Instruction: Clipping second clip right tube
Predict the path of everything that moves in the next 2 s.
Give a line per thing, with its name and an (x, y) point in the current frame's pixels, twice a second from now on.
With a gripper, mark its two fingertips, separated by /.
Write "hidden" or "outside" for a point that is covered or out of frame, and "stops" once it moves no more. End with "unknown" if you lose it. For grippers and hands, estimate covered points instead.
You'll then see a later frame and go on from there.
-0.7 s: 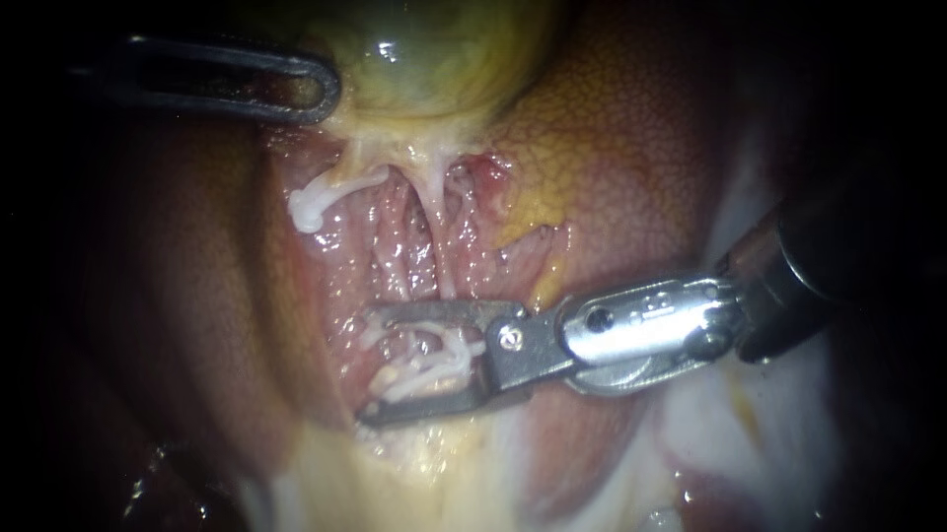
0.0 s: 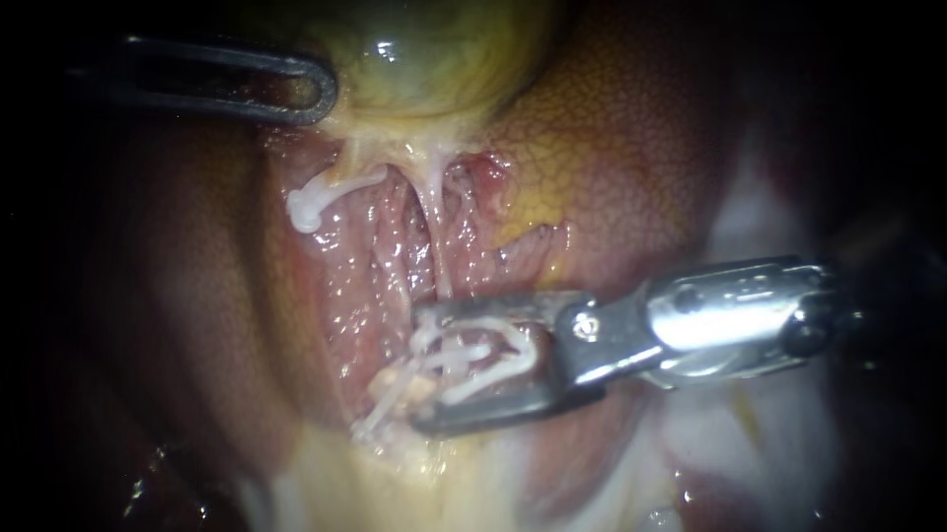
white surgical clip: (479, 355) (503, 321) (497, 294) (457, 317) (438, 346)
right gripper: (416, 312)/(413, 424) (448, 284)/(442, 381) (446, 267)/(441, 347) (400, 296)/(413, 372) (374, 328)/(394, 400)

